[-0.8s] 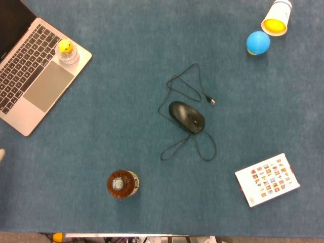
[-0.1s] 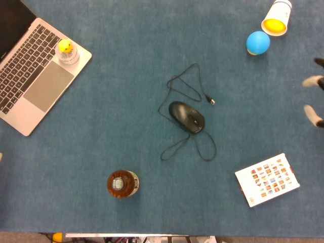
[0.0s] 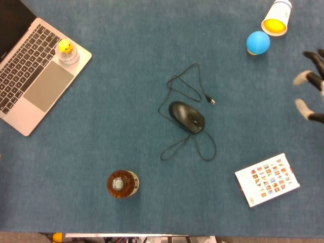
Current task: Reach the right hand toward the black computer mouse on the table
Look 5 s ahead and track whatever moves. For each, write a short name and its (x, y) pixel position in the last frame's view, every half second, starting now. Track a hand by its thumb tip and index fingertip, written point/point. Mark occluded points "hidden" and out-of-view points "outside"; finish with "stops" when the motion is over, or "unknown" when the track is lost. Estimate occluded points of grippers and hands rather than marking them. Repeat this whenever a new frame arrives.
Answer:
right robot hand: (298, 101)/(295, 83) (259, 100)/(252, 83) (226, 99)/(215, 84) (217, 102)/(206, 85) (209, 100)/(200, 87) (205, 101)/(196, 90) (204, 101)/(195, 89) (197, 100)/(189, 90) (192, 102)/(185, 93) (190, 102)/(187, 95) (192, 100)/(189, 93)

